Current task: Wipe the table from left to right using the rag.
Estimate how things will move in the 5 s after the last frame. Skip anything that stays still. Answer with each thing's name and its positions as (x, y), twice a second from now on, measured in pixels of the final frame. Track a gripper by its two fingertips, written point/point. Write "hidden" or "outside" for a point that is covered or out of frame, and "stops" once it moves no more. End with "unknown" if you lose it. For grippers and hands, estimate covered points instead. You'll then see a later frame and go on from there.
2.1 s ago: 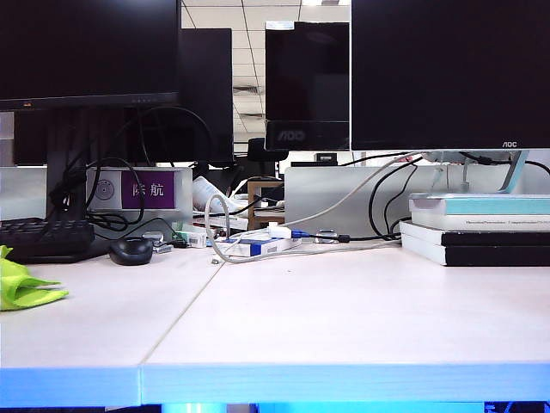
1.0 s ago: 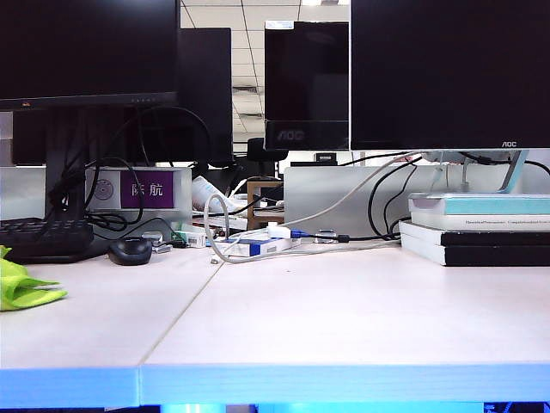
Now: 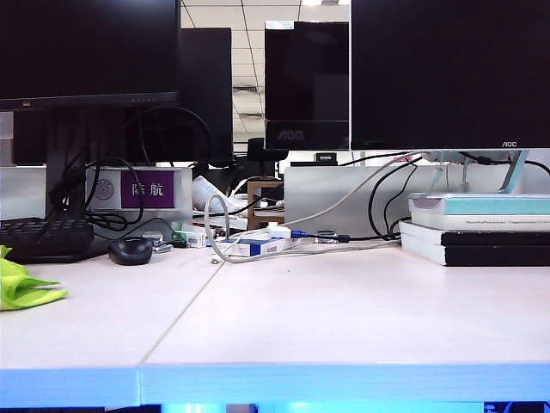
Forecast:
lime green rag: (17, 284) (17, 284) (17, 284) (17, 284) (17, 284) (17, 283) (15, 281) (19, 283) (29, 288) (70, 292) (103, 296)
robot's left gripper: outside (4, 2)/(5, 2) (9, 61)/(10, 61) outside/(14, 149) outside outside outside outside (18, 299)/(20, 299) (72, 304)/(74, 304) (110, 308)/(112, 309)

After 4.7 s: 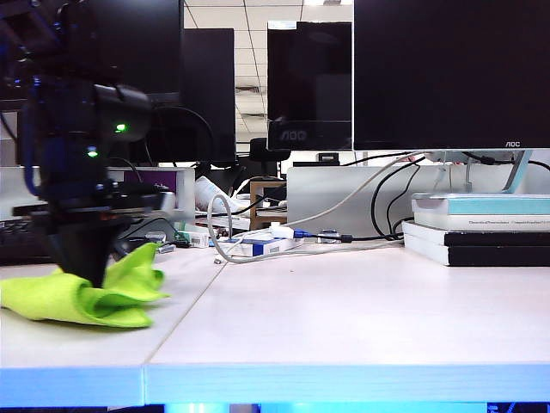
lime green rag: (88, 294) (120, 298) (161, 303) (212, 306) (264, 308) (328, 309) (385, 310) (426, 311) (462, 309) (493, 305) (517, 308)
robot's left gripper: (93, 306)/(95, 306) (127, 311)/(129, 311) (167, 316)/(170, 316) (199, 319)/(201, 319) (260, 317)/(263, 317) (326, 316)/(328, 316) (377, 312)/(381, 312) (419, 319)/(422, 319) (444, 320)/(448, 320) (494, 319)/(498, 319) outside

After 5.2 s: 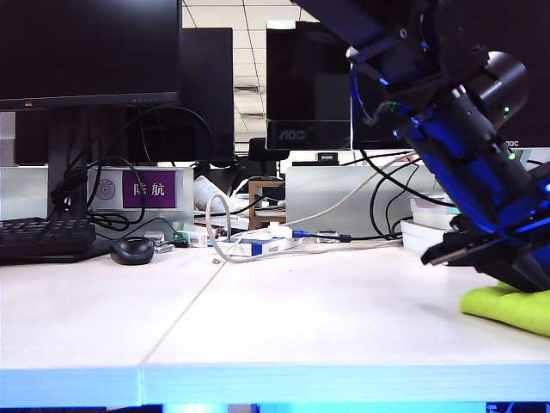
lime green rag: (526, 310) (535, 307) (541, 306) (544, 305) (546, 305) (545, 304) (548, 283) hidden hidden (540, 214) (537, 173)

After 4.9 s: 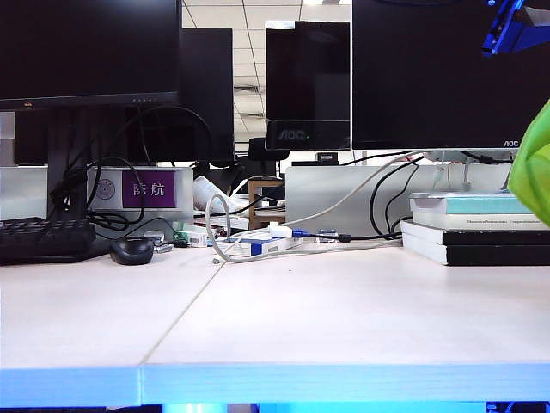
lime green rag: (536, 170) (539, 193) (524, 215) (509, 237) (503, 245) stops

